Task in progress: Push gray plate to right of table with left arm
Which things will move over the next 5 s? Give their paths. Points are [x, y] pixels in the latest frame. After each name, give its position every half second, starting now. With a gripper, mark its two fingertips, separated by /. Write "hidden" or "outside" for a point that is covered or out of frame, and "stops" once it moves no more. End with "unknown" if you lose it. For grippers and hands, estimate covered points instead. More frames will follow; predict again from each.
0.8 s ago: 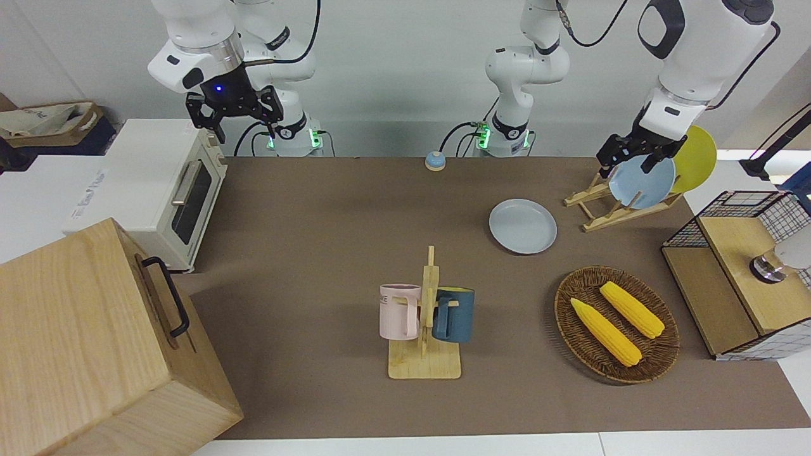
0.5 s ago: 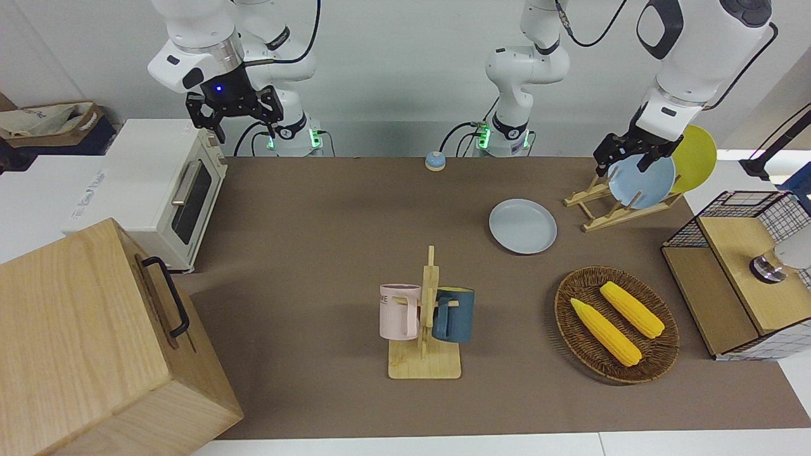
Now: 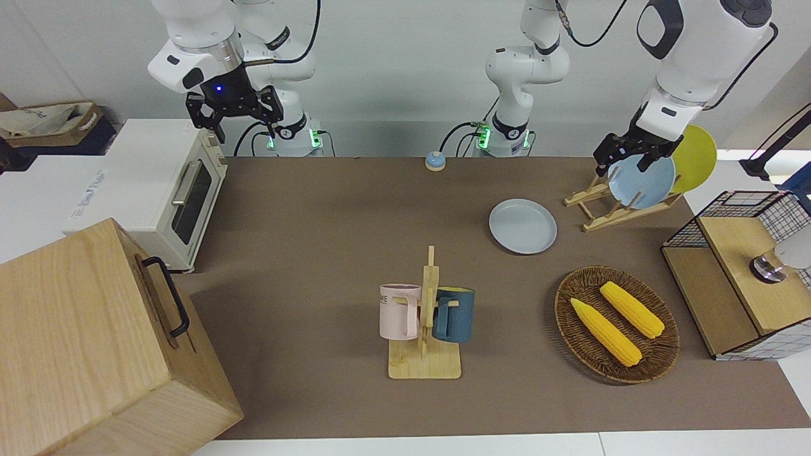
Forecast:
right gripper: [599, 176]/[641, 171] [599, 176]/[641, 171] [596, 177]/[637, 172] [580, 192]/[617, 187] [563, 205]/[597, 199] [549, 215]/[580, 210] [543, 221]/[573, 218] [543, 225]/[563, 223] [550, 224]/[555, 224] [548, 225]/[553, 225] [535, 227]/[540, 227]

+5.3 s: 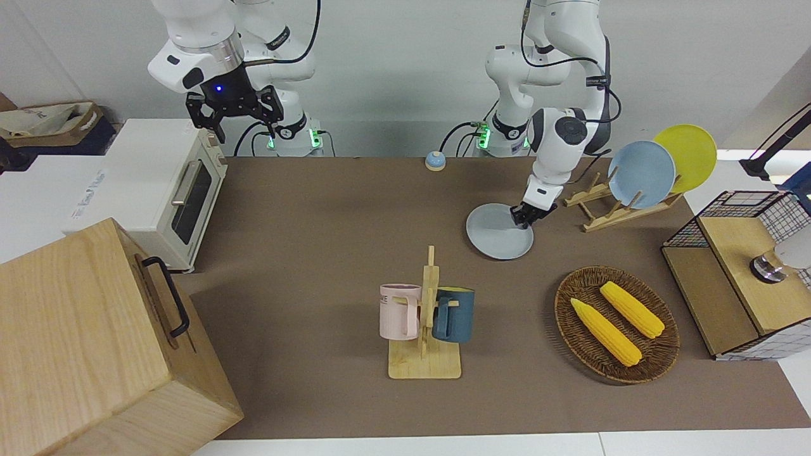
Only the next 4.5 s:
gray plate: [499, 231] [445, 234] [413, 234] [397, 233] [385, 232] [374, 231] stops
right gripper: [521, 228]/[526, 228] [465, 229]/[470, 229] [434, 228]/[439, 228] [416, 226]/[429, 224] [403, 223]/[426, 218] [390, 221]/[423, 211] [426, 201]/[462, 190] [474, 178]/[512, 165] [513, 173]/[552, 162] [547, 177]/[586, 169]

